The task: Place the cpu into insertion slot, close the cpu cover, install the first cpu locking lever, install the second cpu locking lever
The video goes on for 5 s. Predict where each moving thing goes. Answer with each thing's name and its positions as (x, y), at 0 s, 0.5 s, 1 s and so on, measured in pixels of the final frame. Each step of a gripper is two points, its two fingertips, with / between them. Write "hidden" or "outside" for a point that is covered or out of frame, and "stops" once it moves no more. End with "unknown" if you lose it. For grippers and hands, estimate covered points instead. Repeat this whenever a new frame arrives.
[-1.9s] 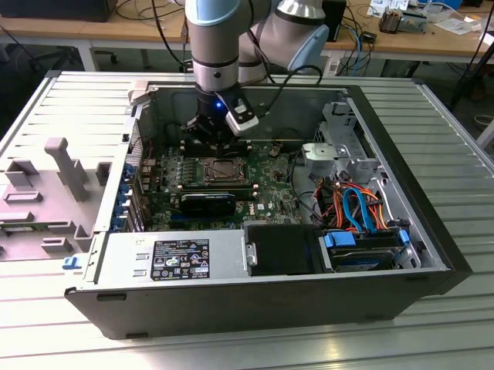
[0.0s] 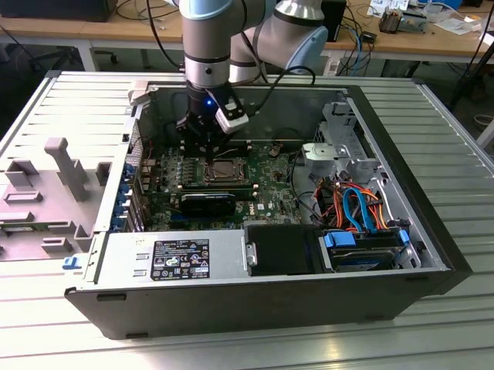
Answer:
gripper: (210, 160)/(210, 160) (210, 158)/(210, 158) (210, 158)/(210, 158) (212, 158)/(212, 158) (217, 158)/(217, 158) (220, 158)/(220, 158) (223, 158)/(223, 158) (225, 158)/(224, 158) (227, 158)/(227, 158) (230, 158)/(229, 158) (232, 158)/(232, 158)

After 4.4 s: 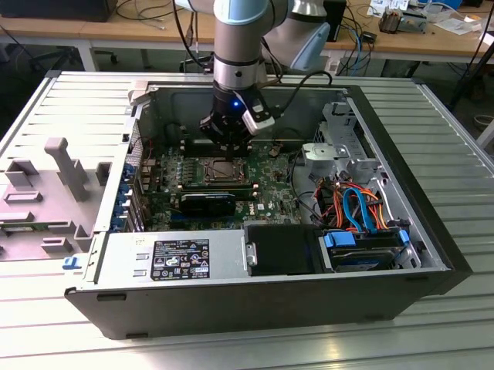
gripper: (229, 158)/(229, 158) (231, 158)/(231, 158) (234, 158)/(234, 158) (234, 157)/(234, 157) (234, 156)/(233, 156) (234, 151)/(234, 151) (234, 154)/(234, 154) (235, 160)/(235, 160) (236, 167)/(235, 167) stops

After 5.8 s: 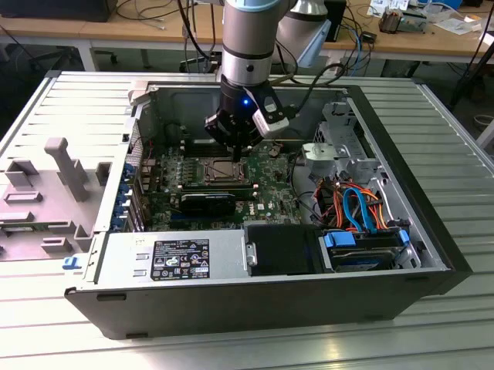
gripper: (237, 160)/(236, 160) (237, 157)/(236, 157) (237, 154)/(237, 154) (237, 149)/(237, 149) (237, 148)/(237, 148) (237, 148)/(237, 148) (237, 147)/(237, 147) (237, 148)/(237, 148) (238, 152)/(237, 152) (239, 158)/(239, 158) (243, 164)/(243, 164)

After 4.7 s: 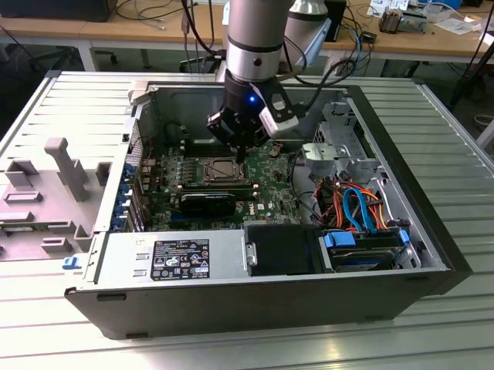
gripper: (240, 161)/(240, 161) (245, 165)/(244, 165) (247, 170)/(247, 170) (247, 173)/(246, 173) (246, 178)/(246, 178) (243, 181)/(243, 181) (239, 182)/(238, 182) (232, 183)/(232, 183) (226, 184)/(226, 184) (219, 183)/(219, 183) (213, 183)/(213, 183)

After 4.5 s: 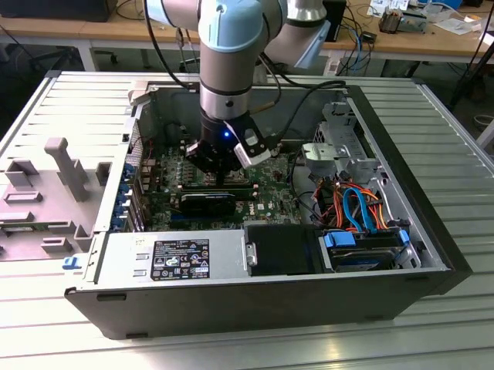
gripper: (219, 183)/(219, 183) (213, 183)/(213, 183) (206, 182)/(206, 182) stops

